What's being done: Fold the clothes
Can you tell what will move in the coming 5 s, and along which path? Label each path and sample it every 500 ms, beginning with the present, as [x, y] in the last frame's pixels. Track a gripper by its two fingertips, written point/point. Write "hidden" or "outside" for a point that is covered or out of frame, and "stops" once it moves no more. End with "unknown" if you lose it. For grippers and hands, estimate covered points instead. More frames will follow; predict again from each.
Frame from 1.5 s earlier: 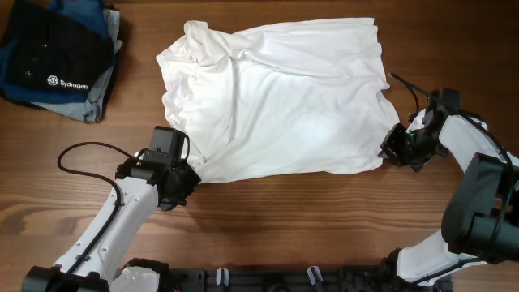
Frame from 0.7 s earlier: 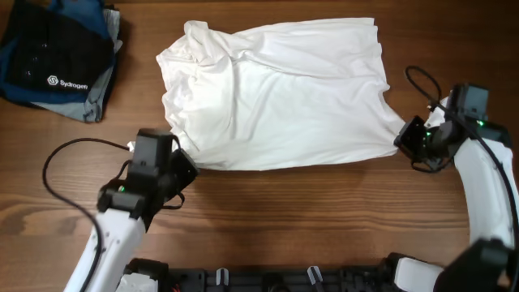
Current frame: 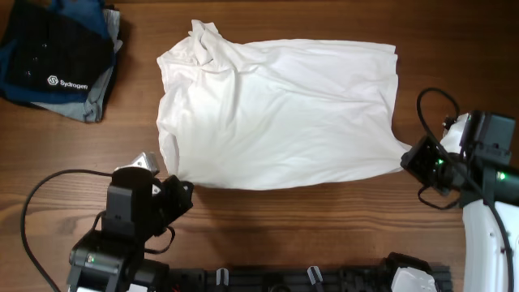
robot's left gripper: [189, 185]/[189, 185] [208, 203]/[208, 203] [190, 181]/[190, 181] [186, 151]/[186, 151] [163, 140]/[163, 140] [169, 134]/[169, 134] [177, 123]/[177, 123] [177, 129]/[178, 129] [176, 113]/[177, 112] [172, 105]/[197, 85] [182, 96]/[212, 79]
robot's right gripper: [405, 156]/[405, 157] [403, 173]/[403, 173] [414, 158]/[414, 158] [408, 151]/[409, 151] [404, 140]/[405, 141] [398, 127]/[398, 127] [386, 120]/[387, 121] [385, 123]/[385, 123] [384, 108]/[393, 114] [379, 87]/[409, 104] [371, 98]/[401, 114]

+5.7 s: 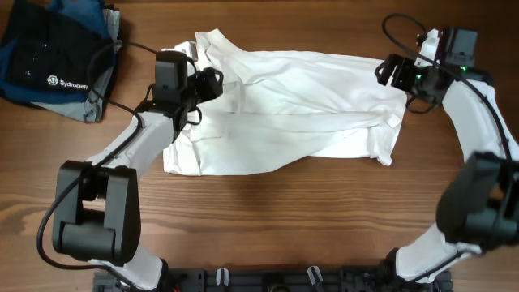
robot's left gripper: [203, 78]/[220, 73] [199, 70]/[219, 63] [191, 59]/[210, 50] [189, 62]/[208, 53] [190, 66]/[209, 57] [192, 68]/[208, 60] [200, 63]/[200, 63] [193, 68]/[211, 59] [197, 60]/[213, 51] [208, 48]/[208, 48] [213, 51]/[213, 51]
robot's right gripper: [376, 74]/[407, 87] [371, 79]/[402, 91] [375, 77]/[407, 87] [384, 79]/[415, 89] [388, 63]/[410, 69] [369, 68]/[384, 71] [375, 72]/[375, 72] [374, 75]/[375, 75] [376, 75]/[376, 75] [376, 74]/[376, 75] [380, 65]/[380, 65]

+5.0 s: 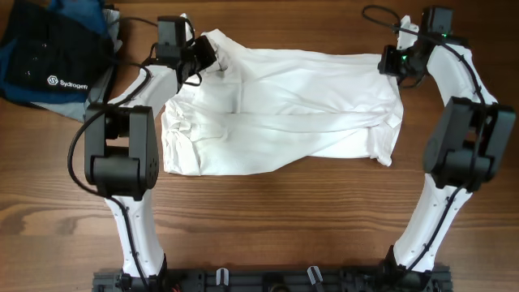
white T-shirt: [277, 106] [277, 104] [275, 113] [277, 121] [279, 130] [280, 134] [279, 134] [278, 135] stops
robot's left gripper: [213, 51]/[213, 51] [206, 45]/[206, 45] [203, 59]/[203, 59] [198, 77]/[198, 77] [197, 100]/[197, 100] [195, 127]/[196, 127] [191, 127]/[201, 123] [191, 126]/[202, 121] stops
robot's right gripper: [380, 65]/[380, 65] [389, 58]/[389, 58] [387, 73]/[387, 73] [389, 83]/[390, 84] [387, 96]/[388, 96] [387, 99]/[388, 99] [387, 99]/[388, 99] [387, 104]/[387, 105] [368, 111]/[397, 126] [373, 111]/[391, 121] [361, 131]/[387, 146]

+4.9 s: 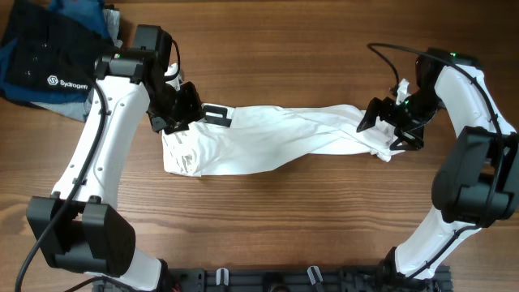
white T-shirt: [275, 137] [275, 137] [275, 137] [275, 137] [277, 134] [280, 131] stops
robot's right gripper: [359, 130]/[389, 146] [374, 135]/[374, 135] [364, 124]/[383, 134] [374, 127]/[374, 127] [383, 83]/[383, 83] [397, 39]/[397, 39] [371, 64]/[400, 78] [367, 51]/[396, 62] [371, 68]/[397, 80] [366, 65]/[387, 72] [359, 69]/[380, 76]

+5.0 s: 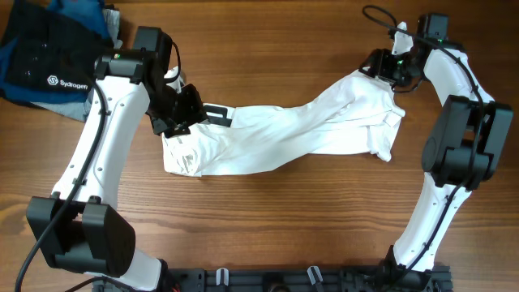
robot's left gripper: [190, 131]/[208, 123] [191, 132]/[209, 123] [190, 132]/[209, 123] [190, 131]/[209, 122] [193, 130]/[211, 121] [194, 130]/[212, 121] [194, 130]/[212, 121] [194, 130]/[212, 121] [198, 129]/[212, 121] [203, 124]/[210, 120] [209, 104]/[210, 103]
robot's right gripper: [359, 69]/[380, 76] [367, 71]/[394, 83] [391, 85]/[391, 85] [387, 78]/[387, 78] [362, 57]/[395, 65] [380, 74]/[413, 82] [380, 74]/[406, 77] [385, 76]/[386, 76] [392, 64]/[392, 64] [388, 83]/[389, 83] [388, 82]/[388, 82]

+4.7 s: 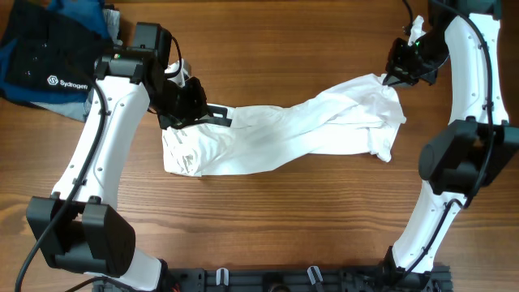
white T-shirt: [283, 130] [284, 130] [278, 133] [274, 135] [275, 136] [277, 137] [275, 137] [274, 136] [273, 135] [268, 135] [273, 134]
robot's left gripper: [204, 120]/[211, 116] [210, 102]/[210, 102] [209, 108]/[210, 108] [209, 112]/[209, 111] [209, 113]/[209, 113] [206, 115]/[212, 111] [201, 116]/[213, 110] stops
robot's right gripper: [384, 83]/[384, 83] [396, 82]/[396, 82] [375, 105]/[376, 105] [372, 143]/[372, 143] [410, 139]/[410, 139] [396, 115]/[424, 139] [377, 122]/[402, 144] [368, 108]/[385, 126] [370, 108]/[380, 119] [361, 117]/[365, 122] [361, 120]/[361, 120]

